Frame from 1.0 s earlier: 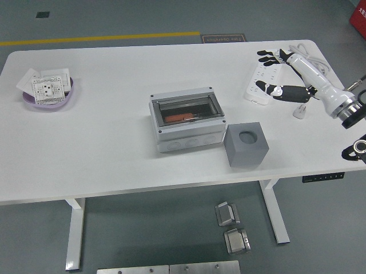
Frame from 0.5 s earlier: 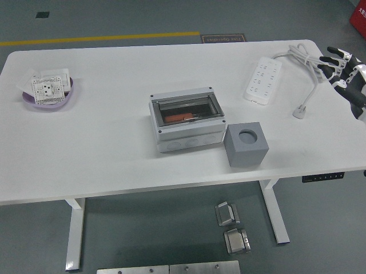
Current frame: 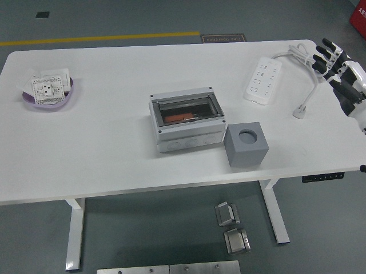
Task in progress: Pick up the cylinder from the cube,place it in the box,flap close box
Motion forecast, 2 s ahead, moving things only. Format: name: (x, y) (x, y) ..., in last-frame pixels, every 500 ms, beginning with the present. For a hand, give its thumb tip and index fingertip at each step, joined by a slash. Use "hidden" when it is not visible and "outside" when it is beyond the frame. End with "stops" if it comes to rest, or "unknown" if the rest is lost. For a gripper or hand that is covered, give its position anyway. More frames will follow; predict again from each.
white and black five-fingered robot hand: (313, 66)/(324, 41) (317, 70)/(330, 43) (315, 71)/(329, 45) (311, 70)/(325, 45) (298, 74)/(309, 50)

